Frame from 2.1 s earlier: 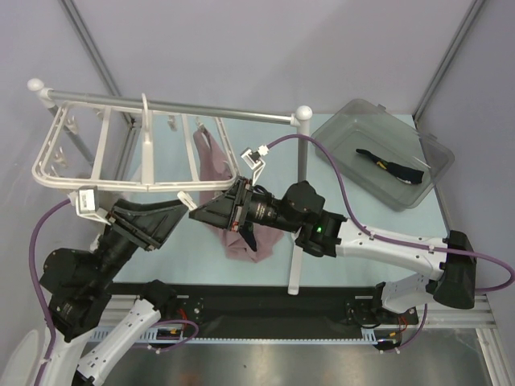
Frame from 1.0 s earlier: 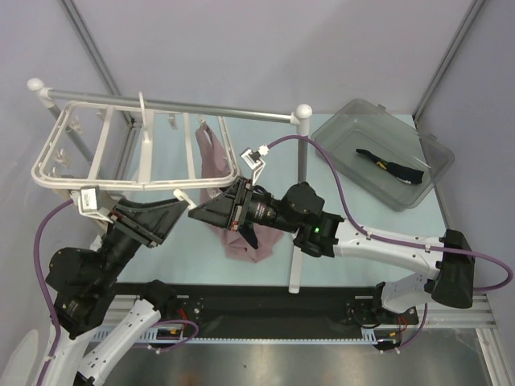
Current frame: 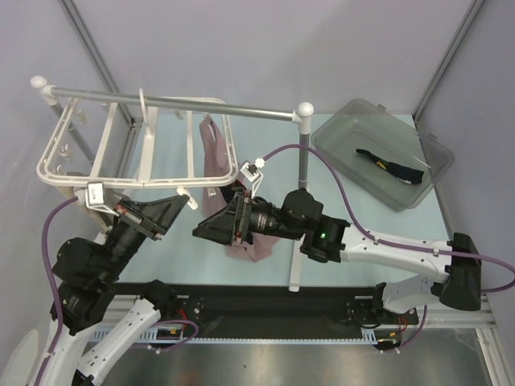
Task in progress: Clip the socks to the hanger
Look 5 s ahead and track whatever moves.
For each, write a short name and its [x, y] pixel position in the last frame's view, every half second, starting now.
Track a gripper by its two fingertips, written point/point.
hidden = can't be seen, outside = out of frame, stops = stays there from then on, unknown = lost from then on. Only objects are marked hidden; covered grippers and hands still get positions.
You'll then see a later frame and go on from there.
navy patterned sock: [396, 169] [396, 169] [396, 169] [396, 169] [396, 169] [396, 169] [396, 169] [395, 169] [393, 165] [392, 148] [390, 123]
white clothes clip: [188, 198] [185, 201] [184, 203] [184, 206] stops
robot's left gripper: [187, 194]/[187, 194] [185, 197]/[185, 197] [184, 200]/[184, 200] [184, 202]/[184, 202] stops
robot's right gripper: [193, 231]/[198, 225] [190, 229]/[196, 221] [215, 242]/[225, 229] [312, 204]/[321, 201] [396, 157]/[415, 168] [409, 141]/[415, 159] [409, 160]/[410, 175] [408, 161]/[409, 175] [412, 172]/[412, 176] [406, 168]/[406, 168] [398, 104]/[398, 104]

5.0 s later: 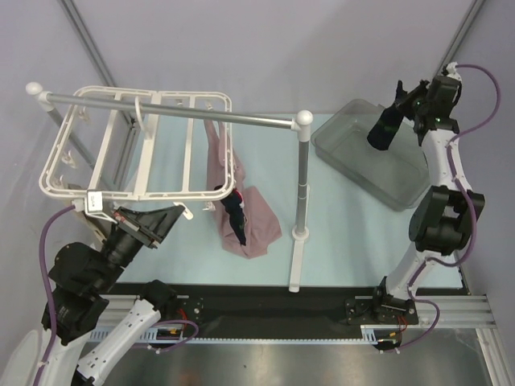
navy patterned sock: [389, 121] [396, 60] [366, 195] [251, 278] [213, 256] [207, 237] [207, 238] [203, 235] [202, 236] [198, 234] [195, 230]
white clothes clip: [183, 210] [182, 209] [182, 209] [180, 209] [179, 210] [179, 210] [179, 210] [179, 211] [179, 211] [174, 210] [164, 210]
robot's left gripper: [182, 205]/[182, 204] [180, 204]/[180, 204] [180, 204]/[180, 204] [178, 205]/[179, 204] [177, 205]/[177, 205] [177, 205]/[177, 205] [177, 205]/[177, 205] [177, 205]/[177, 205] [178, 206]/[178, 206] [178, 206]/[178, 206] [172, 211]/[179, 208]
robot's right gripper: [397, 100]/[397, 100] [414, 39]/[414, 39] [355, 161]/[355, 161] [226, 250]/[226, 250] [205, 246]/[205, 246] [205, 230]/[205, 230] [204, 223]/[204, 223] [197, 222]/[197, 222] [193, 222]/[193, 222] [190, 222]/[190, 222] [189, 217]/[189, 217]

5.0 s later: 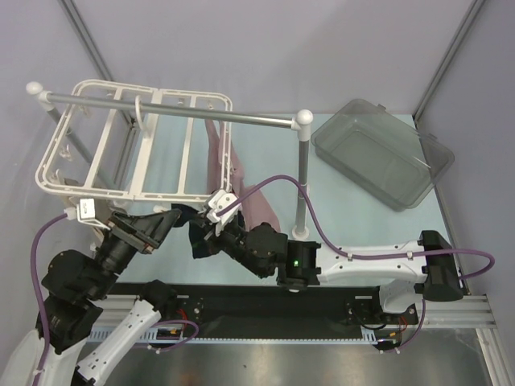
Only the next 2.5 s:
navy patterned sock: [195, 230] [192, 234] [158, 228] [145, 226] [149, 227] [152, 230]
navy patterned sock: [232, 216] [229, 219] [219, 226] [214, 231] [218, 231] [224, 232]
white clothes clip: [164, 210] [165, 211] [140, 208] [133, 206] [136, 207] [140, 209]
beige sock: [92, 208] [97, 201] [96, 181] [95, 176] [94, 179] [89, 186]
robot's left gripper: [172, 211]/[179, 208] [155, 234]/[162, 235] [160, 250]/[167, 253] [191, 242]/[201, 244] [220, 238]/[227, 244] [234, 237]/[235, 249]
robot's right gripper: [189, 217]/[189, 217] [183, 220]/[184, 219] [168, 237]/[191, 214] [227, 254]/[252, 230] [285, 264]/[302, 246] [294, 252]/[307, 239]

